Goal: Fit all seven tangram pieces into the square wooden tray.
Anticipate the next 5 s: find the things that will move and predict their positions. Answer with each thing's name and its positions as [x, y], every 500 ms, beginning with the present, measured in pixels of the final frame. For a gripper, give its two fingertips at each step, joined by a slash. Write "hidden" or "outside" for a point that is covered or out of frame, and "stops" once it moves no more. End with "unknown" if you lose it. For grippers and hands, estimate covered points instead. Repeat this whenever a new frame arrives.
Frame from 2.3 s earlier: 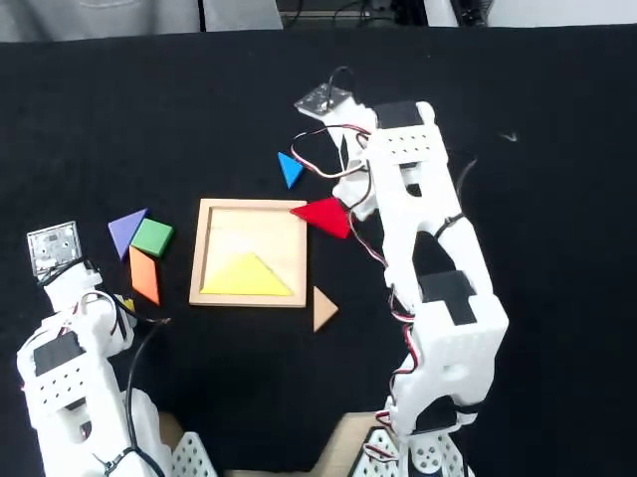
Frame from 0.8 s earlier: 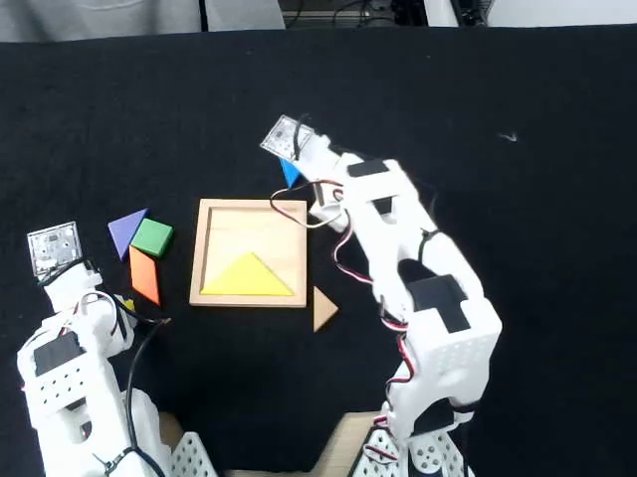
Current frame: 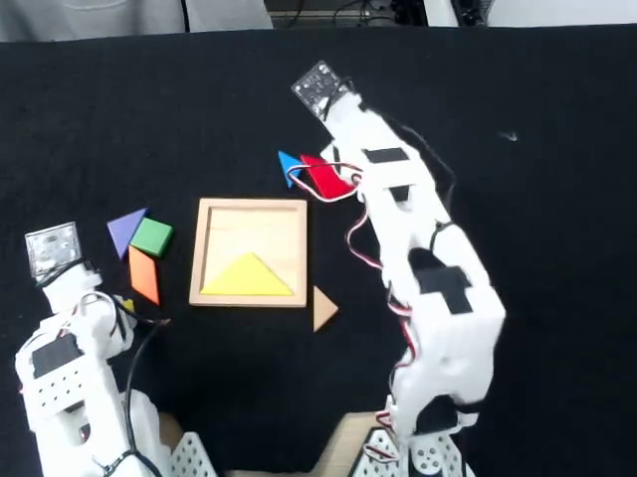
red triangle: [331, 178] [331, 211] [331, 245] hidden hidden hidden hidden [332, 248] [332, 238] [325, 205] [338, 183]
left gripper: [131, 310]/[117, 320] [131, 310]/[117, 320] [131, 310]/[117, 320] [131, 310]/[117, 320] [132, 311]/[118, 321] [132, 311]/[118, 321] [132, 311]/[118, 321] [132, 311]/[118, 321] [132, 311]/[118, 321] [129, 313]/[115, 323] [115, 304]/[101, 314]
right gripper: [341, 191]/[356, 175] [345, 208]/[361, 194] [350, 224]/[366, 214] [330, 270]/[347, 245] [322, 284]/[344, 256] [321, 281]/[346, 254] [323, 275]/[348, 248] [327, 269]/[349, 243] [325, 252]/[341, 234] [325, 220]/[339, 205] [338, 202]/[355, 193]

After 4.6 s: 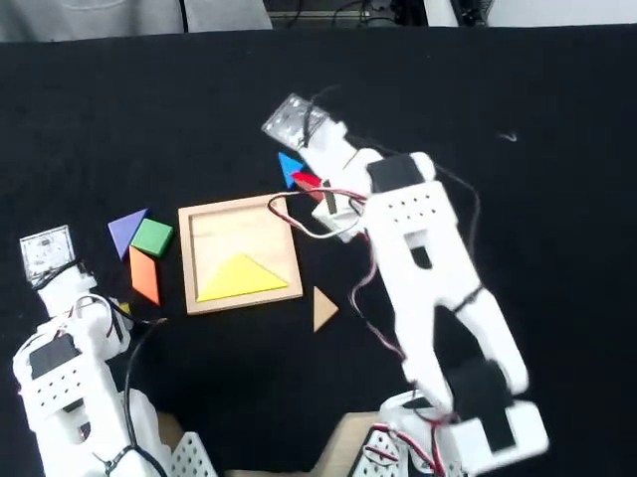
red triangle: [323, 197] [341, 180] [282, 179] [223, 179] [215, 203] [206, 227] [197, 244] [203, 247] [207, 245] [210, 245] [208, 254]
left gripper: [128, 313]/[114, 323] [111, 302]/[98, 312] [96, 327]/[83, 338] [80, 353]/[69, 365] stops
right gripper: [325, 213]/[339, 199] [341, 200]/[358, 192] [280, 201]/[298, 195] [218, 202]/[237, 199] [209, 221]/[228, 218] [201, 241]/[219, 238] [190, 256]/[209, 252] [191, 256]/[214, 252] [203, 246]/[223, 241] [219, 226]/[237, 222] [216, 239]/[233, 232]

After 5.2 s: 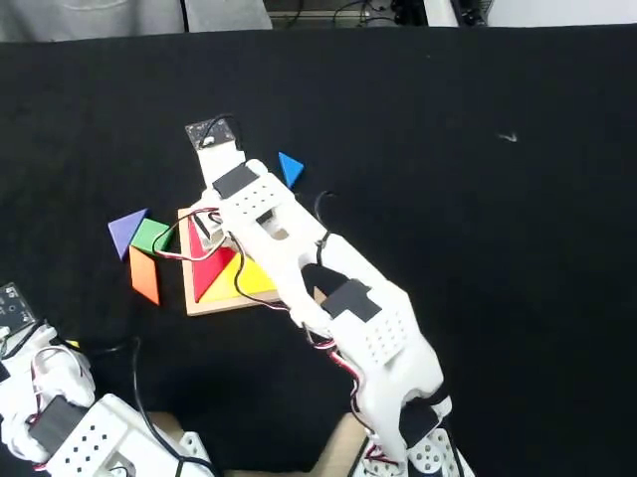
purple triangle: [125, 230] [125, 230] [125, 230] [125, 230] [124, 230] [123, 231] [118, 234] [110, 237] [107, 239] [104, 245] [102, 249]
left gripper: [80, 352]/[69, 364] [99, 325]/[86, 335] [126, 269]/[105, 272] [128, 236]/[105, 231] [131, 227]/[104, 222] [136, 222]/[105, 219] [135, 228]/[102, 222] [130, 238]/[94, 229] [126, 234]/[92, 229] [112, 231]/[73, 231] [113, 240]/[68, 246]
right gripper: [213, 246]/[229, 240] [250, 199]/[268, 193] [351, 218]/[371, 214] [367, 254]/[388, 250] [365, 260]/[385, 256] [363, 258]/[383, 254] stops

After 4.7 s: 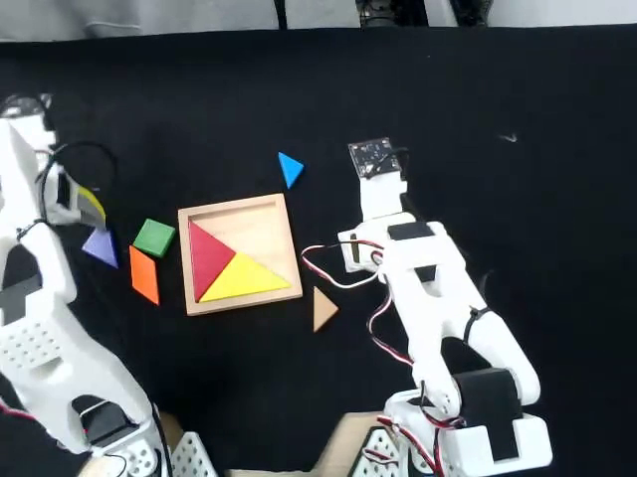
left gripper: [105, 229]/[62, 232] [119, 248]/[72, 255] [120, 245]/[75, 252] [120, 242]/[78, 248] [120, 240]/[80, 246] [116, 220]/[74, 227] [110, 220]/[65, 232] [112, 226]/[68, 238] [115, 232]/[73, 241] [117, 236]/[76, 244] [112, 233]/[73, 239]

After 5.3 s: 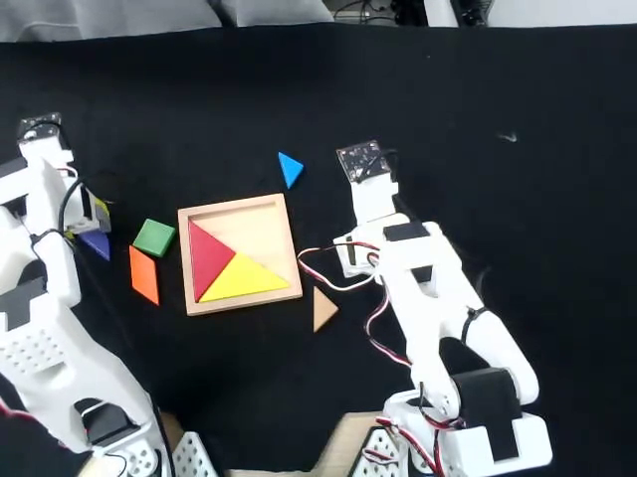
purple triangle: [97, 240] [105, 236] [107, 236] [105, 235] [104, 235] [102, 235] [182, 213] [254, 234] [258, 225] stops
left gripper: [110, 231]/[72, 236] [119, 225]/[88, 229] [119, 225]/[93, 227] [117, 226]/[94, 226] [116, 228]/[94, 226] [114, 230]/[94, 226] [185, 211]/[174, 202] [243, 235]/[246, 222] [246, 226]/[249, 214] [244, 215]/[245, 203] [242, 205]/[240, 192]
right gripper: [357, 261]/[377, 255] [357, 261]/[377, 255] [357, 261]/[377, 255] [357, 261]/[377, 255] [357, 261]/[377, 255] [357, 261]/[377, 255] [397, 244]/[416, 243] [434, 236]/[454, 240] stops

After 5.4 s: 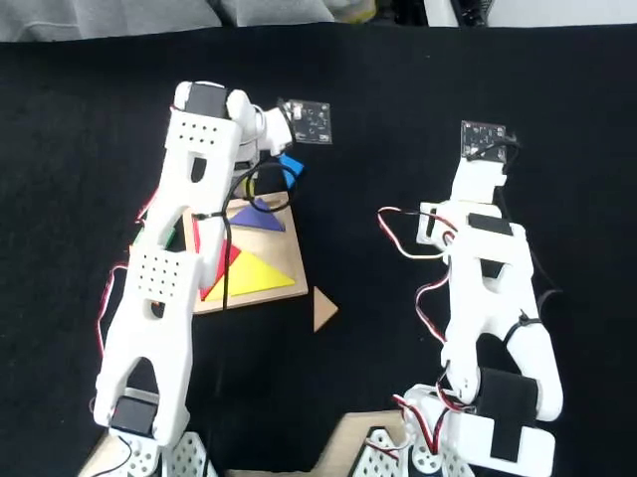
left gripper: [241, 197]/[237, 184] [250, 197]/[240, 187] [258, 202]/[247, 194] [256, 206]/[245, 198] [254, 215]/[243, 206] [253, 224]/[242, 214] [214, 230]/[196, 225] [175, 237]/[149, 236] [156, 242]/[124, 242] [167, 246]/[132, 241] [176, 248]/[137, 241]

